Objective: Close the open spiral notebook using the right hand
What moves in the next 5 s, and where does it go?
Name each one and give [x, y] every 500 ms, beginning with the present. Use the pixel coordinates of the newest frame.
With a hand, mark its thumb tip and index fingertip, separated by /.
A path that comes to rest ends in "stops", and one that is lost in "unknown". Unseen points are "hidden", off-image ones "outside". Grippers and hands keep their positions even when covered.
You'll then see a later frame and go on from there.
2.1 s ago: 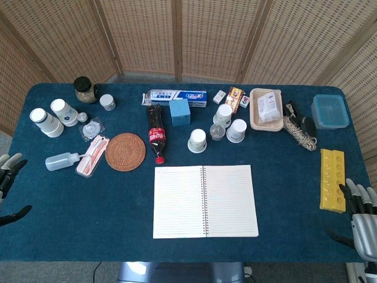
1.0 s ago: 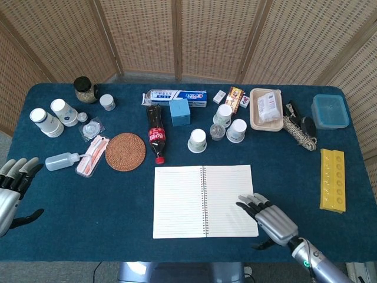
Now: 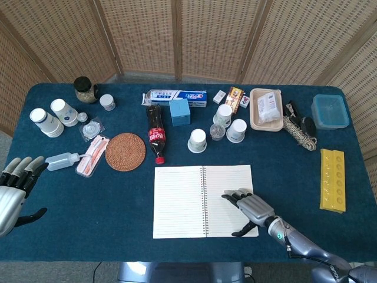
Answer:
white spiral notebook: [205, 202] [210, 202] [233, 208] [233, 208] [233, 208] [243, 215] [249, 221] stops
left robot hand: [47, 209]/[48, 163] [48, 210]/[50, 165] [54, 210]/[56, 166] [48, 211]/[49, 166] [43, 211]/[42, 166] [44, 212]/[44, 167] [46, 212]/[46, 167] [49, 212]/[51, 168] [56, 213]/[59, 169] [59, 215]/[62, 170] [58, 216]/[62, 172]
right robot hand: [232, 234]/[221, 196] [247, 239]/[240, 200] [272, 256]/[266, 213] [250, 252]/[238, 208] [233, 255]/[222, 214] [245, 268]/[235, 225] [253, 272]/[244, 226] [265, 268]/[257, 223] [292, 265]/[286, 226] [297, 273]/[294, 234] [291, 274]/[288, 237]

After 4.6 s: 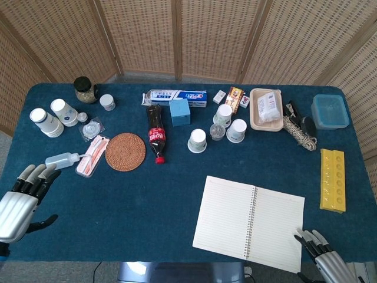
white spiral notebook: [250, 223] [250, 223] [249, 223] [248, 221] [246, 215] [242, 208] [233, 201] [218, 196] [202, 191] stops
left robot hand: [58, 216]/[61, 171] [58, 217]/[62, 172] [57, 217]/[61, 172] [56, 216]/[59, 172] [55, 216]/[57, 172] [52, 216]/[54, 172] [52, 216]/[53, 172] stops
right robot hand: [297, 274]/[294, 235] [289, 274]/[286, 237] [285, 271]/[279, 239] [283, 265]/[278, 245] [283, 257]/[280, 238] [280, 243]/[276, 210] [267, 236]/[259, 200] [242, 224]/[228, 191] [216, 209]/[195, 182] [209, 193]/[190, 160] [222, 163]/[207, 138]

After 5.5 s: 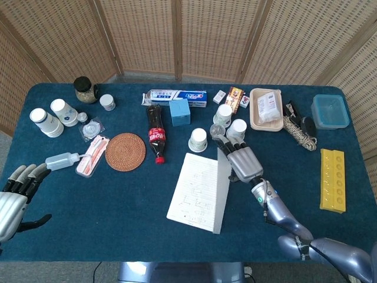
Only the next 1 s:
right robot hand: [229, 177]/[214, 139] [208, 177]/[196, 139] [224, 177]/[214, 137]

